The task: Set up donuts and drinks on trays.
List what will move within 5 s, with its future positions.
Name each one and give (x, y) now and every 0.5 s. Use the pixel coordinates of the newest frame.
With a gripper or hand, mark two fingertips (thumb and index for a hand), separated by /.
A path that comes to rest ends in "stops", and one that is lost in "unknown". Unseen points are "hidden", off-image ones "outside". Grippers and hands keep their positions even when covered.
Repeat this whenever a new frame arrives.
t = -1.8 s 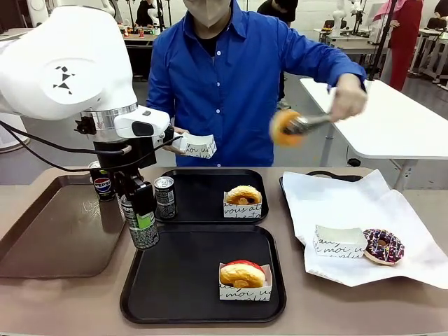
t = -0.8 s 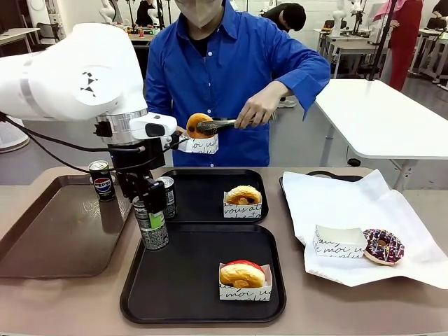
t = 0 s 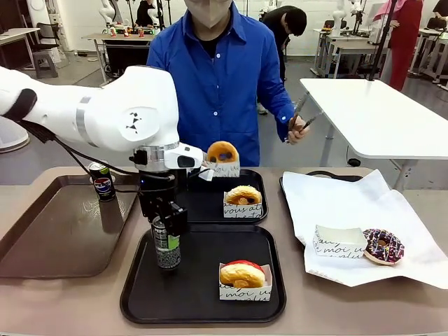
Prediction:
black Pepsi can: (167, 243) (168, 249) (174, 240) stops
golden brown donut: (223, 155) (240, 174) stops
white paper box with lettering: (223, 167) (239, 183) stops
white paper box with lettering: (340, 242) (340, 242) (340, 242) (340, 242) (340, 242) (340, 242) (340, 242) (340, 242) (340, 242) (320, 213) (239, 154)
metal tongs: (300, 120) (298, 125) (293, 125) (284, 127) (277, 128) (294, 139) (345, 172) (354, 179) (352, 174) (353, 175) (361, 196)
hand on the left: (209, 155)/(206, 171) (225, 172)/(225, 186) (209, 163)/(206, 175) outside outside outside outside outside (296, 196)/(304, 202) (304, 202)/(305, 220) (226, 146)/(223, 164)
hand on the right: (294, 123)/(304, 132) (290, 125)/(300, 134) (284, 125)/(295, 135) (273, 127)/(283, 137) (265, 128)/(274, 140) (283, 134)/(290, 148) (325, 159)/(338, 168) (333, 164)/(347, 172) (330, 159)/(345, 169) (331, 160)/(346, 170) (337, 175)/(355, 185)
robot's left gripper: (172, 246)/(158, 236) (174, 254)/(161, 242) (179, 246)/(167, 234) (179, 242)/(166, 229) (178, 244)/(165, 232) (183, 243)/(162, 224) (184, 240)/(163, 221) (181, 233)/(159, 215) (156, 219)/(129, 203) (129, 219)/(100, 206) (133, 221)/(103, 207)

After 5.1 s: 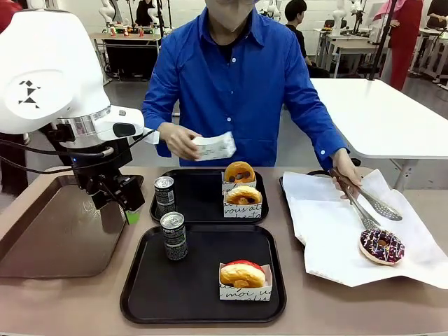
white paper box with lettering: (214, 147) (201, 146) (199, 147) (200, 147) (199, 145) (210, 167) (236, 223) (242, 241) stops
chocolate sprinkled donut: (382, 246) (383, 249) (319, 179) (227, 125) (199, 132) (209, 157) (236, 211) (243, 230) stops
metal tongs: (364, 200) (366, 211) (322, 167) (256, 127) (236, 125) (254, 124) (292, 125) (298, 126) (287, 128) (274, 127) (267, 127)
hand on the left: (202, 136)/(199, 155) (193, 135)/(188, 153) (189, 136)/(186, 153) (189, 137)/(188, 151) (187, 136)/(186, 150) (195, 154)/(196, 170) (219, 202)/(218, 223) (222, 215)/(218, 234) (179, 161)/(176, 171) (163, 165)/(157, 170) outside
hand on the right: (339, 178)/(358, 188) (343, 187)/(359, 199) (315, 157)/(328, 167) (268, 127)/(270, 138) (251, 125)/(251, 135) (261, 125)/(263, 135) (279, 127)/(289, 135) (281, 128)/(292, 137) (272, 129)/(282, 140) (259, 128)/(268, 139) (251, 128)/(261, 140)
robot's left gripper: (133, 221)/(103, 207) (133, 220)/(103, 207) (75, 188)/(42, 193) (59, 178)/(25, 186) (61, 150)/(43, 175) (3, 118)/(17, 158) outside outside outside outside outside

